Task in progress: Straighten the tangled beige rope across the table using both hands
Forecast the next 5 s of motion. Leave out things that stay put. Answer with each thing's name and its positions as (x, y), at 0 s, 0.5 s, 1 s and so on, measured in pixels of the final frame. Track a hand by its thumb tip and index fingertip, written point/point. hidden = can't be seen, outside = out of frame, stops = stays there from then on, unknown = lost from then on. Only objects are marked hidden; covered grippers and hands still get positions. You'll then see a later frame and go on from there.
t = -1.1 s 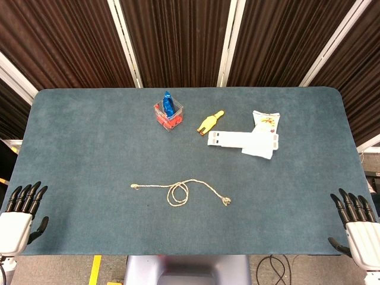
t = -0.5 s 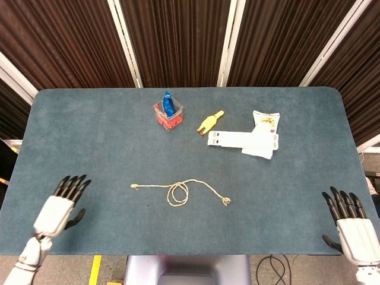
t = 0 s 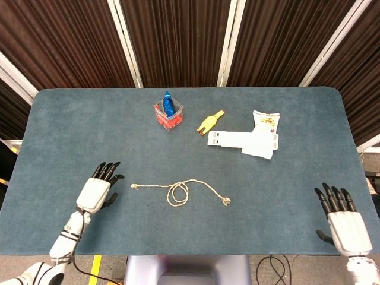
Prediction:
beige rope: (180, 191) (180, 191) (180, 191) (180, 191) (179, 191) (177, 192) (174, 192) (173, 192) (172, 191) (171, 191) (175, 190)
left robot hand: (116, 194)/(123, 177) (131, 190)/(137, 180) (137, 189)/(140, 183) (135, 189)/(138, 185) (132, 189)/(134, 185) (126, 190)/(127, 186) (120, 190)/(122, 186) (118, 190)/(119, 185) (117, 189)/(118, 185) (115, 189)/(117, 185) (108, 186)/(110, 182)
right robot hand: (317, 231)/(315, 189) (313, 230)/(310, 188) (313, 229)/(311, 188) (315, 229)/(313, 188) (307, 227)/(303, 186) (275, 218)/(269, 190) (240, 211)/(235, 194) (228, 207)/(223, 196) (226, 203)/(223, 196) (225, 202)/(223, 197) (243, 191)/(241, 186)

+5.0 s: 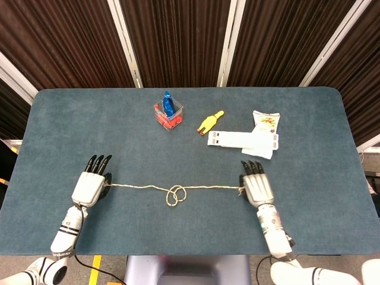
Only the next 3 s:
beige rope: (175, 190) (186, 184) (193, 182) (196, 182) (198, 185) stops
left robot hand: (108, 186)/(110, 182) (92, 184)/(93, 180) (82, 184)/(84, 180) (81, 185)/(82, 181) (83, 187)/(85, 181) (81, 186)/(85, 171) (72, 186)/(74, 159)
right robot hand: (243, 191)/(241, 186) (278, 182)/(277, 177) (302, 178)/(301, 173) (310, 181)/(309, 176) (308, 185)/(307, 178) (309, 189)/(307, 173) (313, 191)/(313, 163)

